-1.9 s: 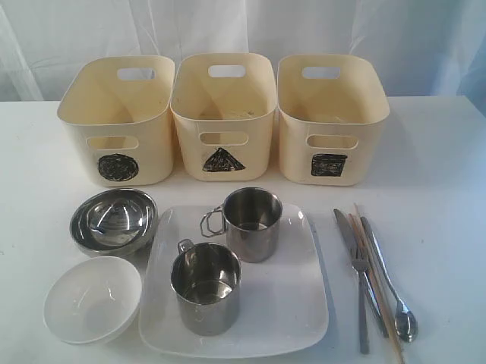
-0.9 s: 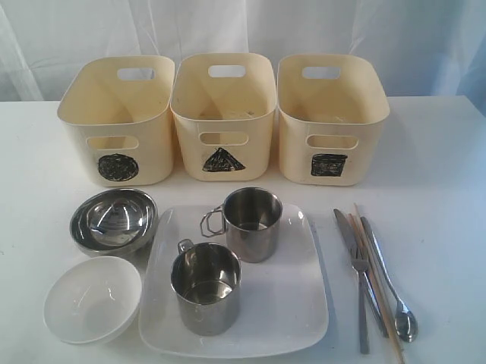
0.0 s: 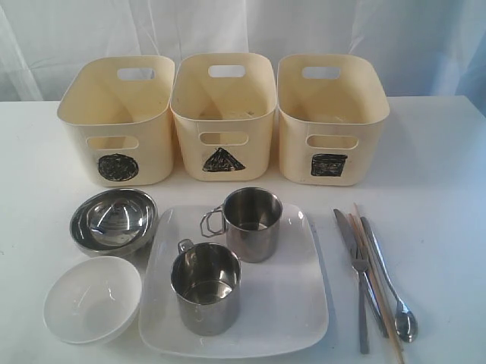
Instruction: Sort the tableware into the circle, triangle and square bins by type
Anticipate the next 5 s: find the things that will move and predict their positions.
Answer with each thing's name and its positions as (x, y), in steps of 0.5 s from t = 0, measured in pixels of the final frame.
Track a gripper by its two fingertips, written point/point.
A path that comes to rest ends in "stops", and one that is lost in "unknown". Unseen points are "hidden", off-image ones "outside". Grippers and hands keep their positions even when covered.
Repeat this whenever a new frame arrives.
black robot gripper: outside outside outside (418, 171)/(427, 173) (361, 225)/(387, 219) (356, 254)/(388, 248) (337, 255)/(369, 248) (335, 259)/(367, 252) (340, 265)/(370, 258) (344, 271)/(374, 265) (348, 272)/(371, 268)

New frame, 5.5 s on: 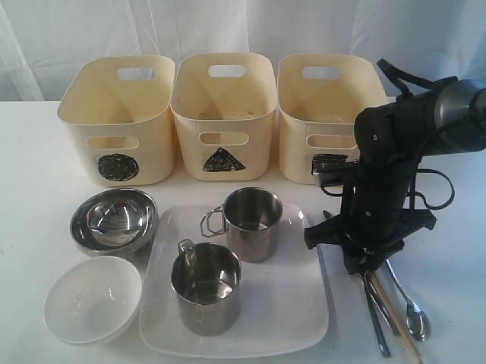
metal fork: (371, 302) (371, 291) (369, 279) (362, 252) (356, 234) (354, 226) (348, 191) (270, 25) hidden hidden hidden
black robot gripper: (352, 273)/(368, 271) (353, 257)/(371, 255) (353, 243)/(374, 240) (355, 221)/(374, 218) (356, 212)/(377, 209) (353, 206)/(374, 203) (349, 178)/(370, 175) (283, 9)/(295, 14) (261, 49)/(278, 50) (310, 115)/(327, 109) (411, 265)/(429, 257)

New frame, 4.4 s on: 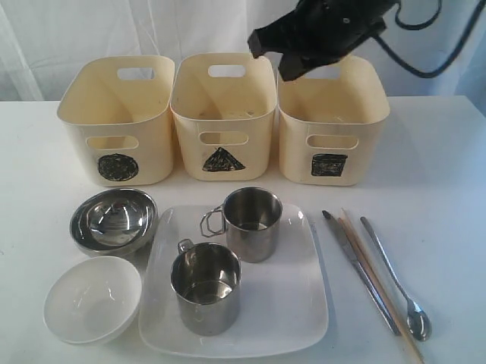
long metal spoon: (399, 284) (399, 284) (399, 284) (399, 284) (400, 284) (402, 284) (403, 280) (402, 260) (398, 241) (380, 230) (362, 229)
wooden chopstick: (383, 285) (383, 285) (383, 285) (383, 285) (383, 283) (389, 282) (394, 281) (397, 284) stops
black robot gripper: (285, 80)/(302, 73) (412, 259)/(427, 253) (405, 288)/(439, 275) (397, 303)/(434, 292) (397, 313)/(432, 303) (403, 313)/(425, 308) (408, 310)/(420, 307) (411, 292)/(422, 289) (409, 275)/(420, 271) (389, 263)/(400, 259) (371, 263)/(381, 259)

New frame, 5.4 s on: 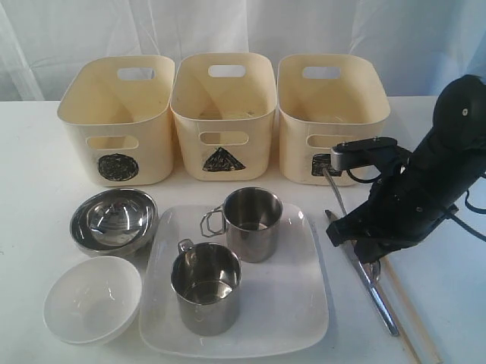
long metal spoon: (353, 229) (347, 225) (301, 149) (267, 108) (233, 67) (226, 110) (225, 135) stops
black robot gripper: (362, 262)/(373, 259) (355, 259)/(366, 256) (305, 184)/(316, 181) (269, 141)/(280, 141) (233, 98)/(243, 100) (230, 60)/(247, 63) (282, 106)/(306, 106) (366, 208)/(395, 202) (411, 341)/(438, 327) (424, 328)/(456, 316) (413, 333)/(442, 324)

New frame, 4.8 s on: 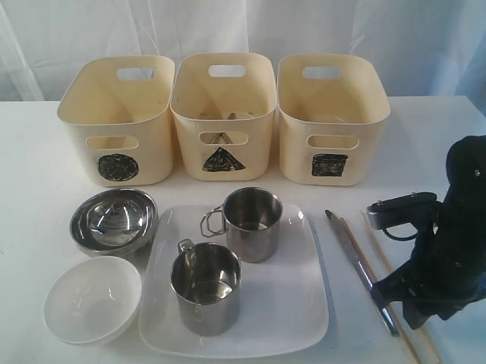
wooden chopstick: (400, 287) (400, 287) (394, 287) (390, 206) (312, 89) (255, 39) (225, 54) (225, 98) (226, 115) stops
black robot gripper: (414, 329)/(445, 319) (411, 339)/(437, 331) (418, 338)/(429, 335) (412, 263)/(422, 261) (318, 142)/(328, 143) (254, 88)/(263, 91) (233, 97)/(243, 99) (279, 116)/(302, 118) (379, 212)/(412, 209) (418, 281)/(450, 274) (418, 320)/(445, 304)

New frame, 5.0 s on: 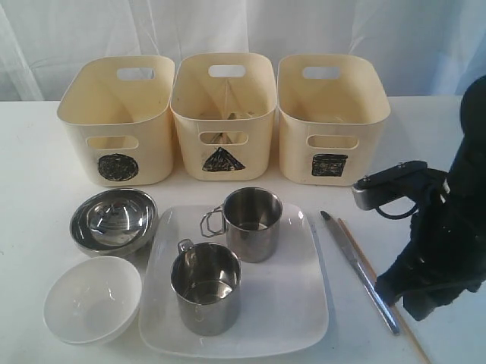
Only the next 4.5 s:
wooden chopstick: (384, 292) (384, 292) (384, 292) (373, 278) (363, 254) (354, 174) (323, 60) (262, 17) (241, 61) (226, 106)
metal table knife: (360, 271) (360, 271) (360, 271) (353, 277) (348, 282) stops
black robot gripper: (418, 320)/(445, 304) (406, 358)/(431, 343) (420, 362)/(440, 360) (417, 354)/(432, 349) (414, 335)/(423, 330) (392, 265)/(402, 261) (323, 147)/(332, 146) (259, 85)/(267, 85) (244, 95)/(261, 93) (235, 102)/(260, 99)

